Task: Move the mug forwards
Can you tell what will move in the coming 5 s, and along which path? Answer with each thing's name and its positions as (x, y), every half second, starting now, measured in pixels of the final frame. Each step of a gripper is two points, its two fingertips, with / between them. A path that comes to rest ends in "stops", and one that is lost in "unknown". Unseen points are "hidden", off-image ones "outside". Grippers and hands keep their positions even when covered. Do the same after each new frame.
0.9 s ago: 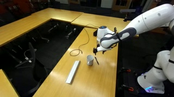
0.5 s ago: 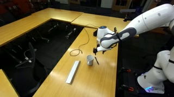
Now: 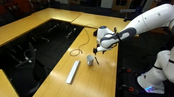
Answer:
white mug: (90, 60) (90, 60) (90, 60) (90, 61) (91, 62) (97, 68) (101, 72) stops
gripper: (102, 54)/(96, 55) (99, 55)/(92, 57) (94, 57)/(89, 58) (92, 58)/(91, 59) (95, 60)/(94, 60) (101, 66)/(100, 66) (104, 69)/(104, 70) (105, 70)/(104, 70) (106, 69)/(103, 72) (106, 65)/(101, 70) (105, 63)/(100, 67)

